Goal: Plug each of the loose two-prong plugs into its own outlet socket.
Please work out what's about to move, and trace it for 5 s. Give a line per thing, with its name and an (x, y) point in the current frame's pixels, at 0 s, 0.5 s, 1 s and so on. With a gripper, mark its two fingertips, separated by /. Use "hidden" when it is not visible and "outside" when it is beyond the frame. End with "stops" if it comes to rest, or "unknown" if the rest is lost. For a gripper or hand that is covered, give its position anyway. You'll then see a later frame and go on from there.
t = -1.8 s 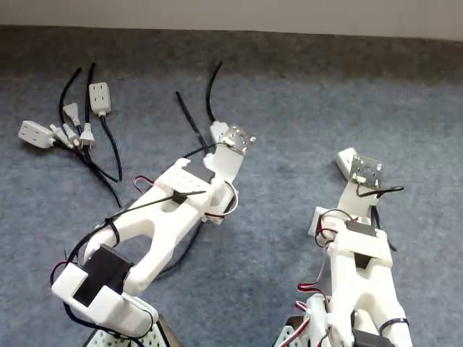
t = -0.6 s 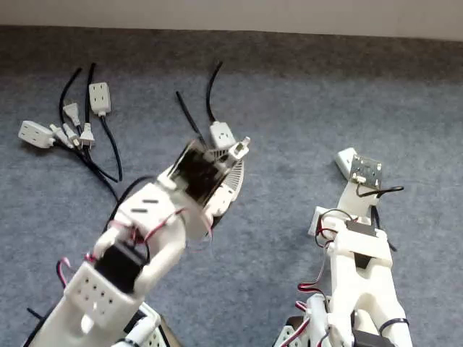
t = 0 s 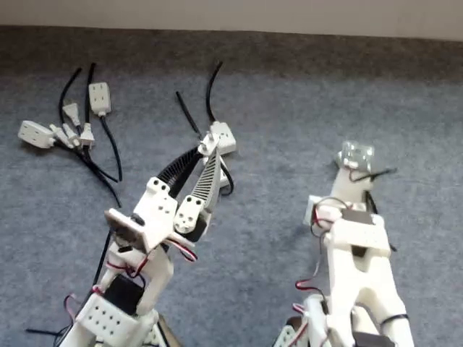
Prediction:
white two-prong plug with black cord: (209, 144) hidden hidden hidden hidden hidden (229, 150) (213, 147) (211, 150) hidden hidden
left gripper: (203, 147)/(217, 147) (204, 148)/(218, 149) (206, 150)/(220, 151) (207, 151)/(221, 152) (212, 153)/(225, 155) (221, 154)/(229, 158) (218, 154)/(228, 157) (202, 151)/(212, 152) (203, 148)/(212, 153) (207, 148)/(216, 155) (211, 157)/(218, 166)
right gripper: (327, 202)/(349, 203) (259, 192)/(286, 180) (192, 183)/(222, 156) (190, 161)/(216, 141) (206, 154)/(226, 143) (230, 153)/(243, 143) (257, 98)/(268, 87) (360, 150)/(373, 147) (354, 215)/(369, 218) (342, 234)/(356, 238) (337, 242)/(351, 247)

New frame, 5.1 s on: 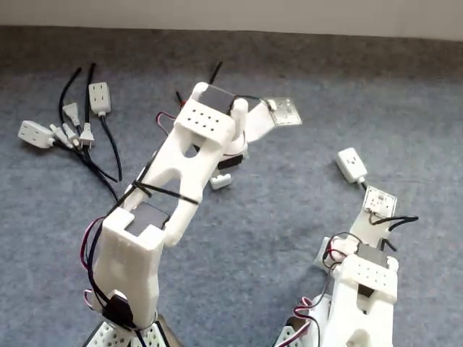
white two-prong plug with black cord: hidden hidden hidden hidden (215, 171) (215, 171) (215, 171) (215, 171) (215, 171) (215, 171) (214, 154)
left gripper: (211, 160)/(218, 169) (213, 166)/(220, 174) (213, 159)/(221, 168) (212, 168)/(219, 176) (206, 159)/(218, 175) (163, 105)/(198, 125) (96, 26)/(163, 44) (75, 127)/(137, 141) (113, 163)/(159, 163) (131, 168)/(170, 167) (133, 170)/(171, 169)
right gripper: (337, 242)/(351, 247) (337, 242)/(351, 247) (337, 242)/(351, 247) (337, 242)/(351, 247) (337, 242)/(351, 247) (335, 240)/(350, 244) (331, 237)/(347, 240) (300, 197)/(323, 195) (219, 194)/(250, 179) (206, 198)/(237, 178) (207, 182)/(231, 169)

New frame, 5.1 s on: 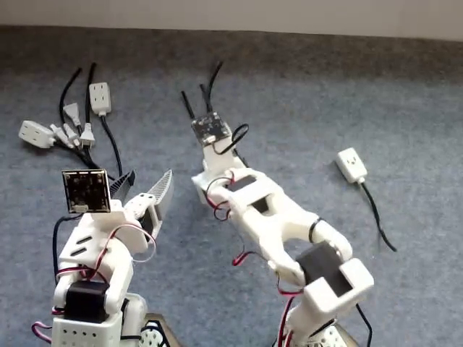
white two-prong plug with black cord: (213, 150) (230, 143) (240, 121) hidden hidden hidden (289, 77) stops
white outlet socket with black cord: (216, 170) (225, 163) (233, 145) hidden hidden hidden (285, 85) stops
left gripper: (133, 171)/(171, 170) (137, 170)/(174, 168) (139, 170)/(175, 169) (142, 173)/(177, 173) (144, 175)/(179, 175) stops
right gripper: (207, 179)/(229, 168) (216, 170)/(237, 160) (225, 152)/(246, 144) (282, 101)/(304, 97) (310, 74)/(332, 72) (292, 81)/(315, 80) (288, 89)/(311, 89) (335, 98)/(360, 98) (347, 127)/(374, 122) (336, 168)/(365, 156) (342, 165)/(365, 154)

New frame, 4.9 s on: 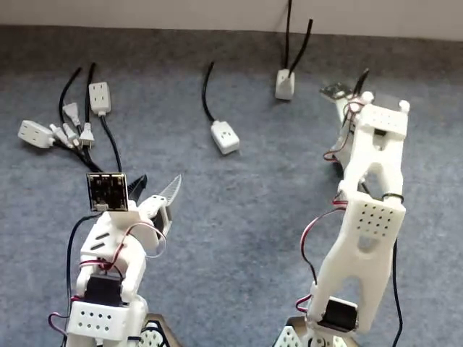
white outlet socket with black cord: (352, 166) (361, 134) hidden (245, 189) (226, 185) (226, 186) (227, 186) (226, 186) stops
right gripper: (340, 172)/(363, 160) (349, 139)/(373, 129) (288, 124)/(312, 117) (232, 190)/(254, 181) (216, 189)/(238, 180) (222, 186)/(242, 178) (232, 183)/(248, 176) (238, 186)/(252, 180) (241, 185)/(253, 180) (230, 185)/(242, 180) (233, 188)/(245, 183)

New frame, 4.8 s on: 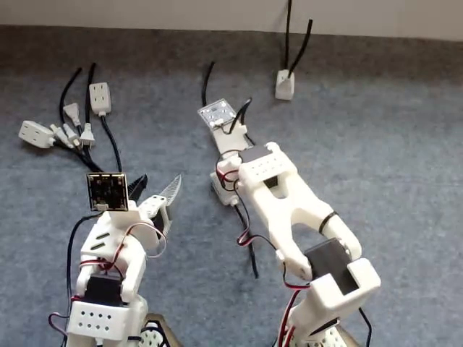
white outlet socket with black cord: (224, 188) (222, 188) (221, 189) (221, 189) (224, 187) (223, 188) (219, 191) (215, 193) (215, 195) (216, 197) (231, 186)
right gripper: (227, 189)/(239, 184) (241, 186)/(253, 181) (238, 180)/(249, 174) (227, 180)/(238, 175) (233, 188)/(244, 182) (233, 194)/(245, 187) (224, 198)/(236, 191) (216, 202)/(227, 195) (217, 205)/(229, 198) (218, 208)/(230, 201) (229, 197)/(241, 191)

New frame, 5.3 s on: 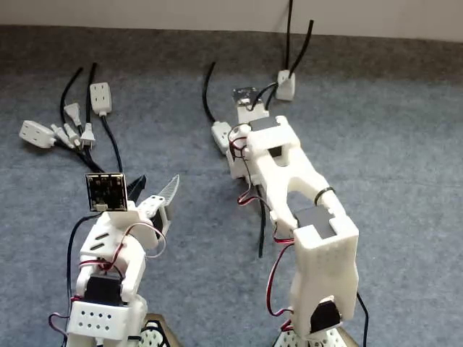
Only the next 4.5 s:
white outlet socket with black cord: (252, 166) (271, 164) (306, 167) (327, 171) (327, 170) (328, 160) (328, 145) (328, 145) (313, 149) (274, 159)
right gripper: (243, 179)/(255, 175) (260, 169)/(272, 166) (298, 165)/(313, 164) (333, 171)/(359, 176) (334, 186)/(373, 191) (320, 175)/(357, 168) (320, 144)/(353, 135) (319, 138)/(349, 143) (302, 144)/(328, 154) (262, 163)/(292, 158)

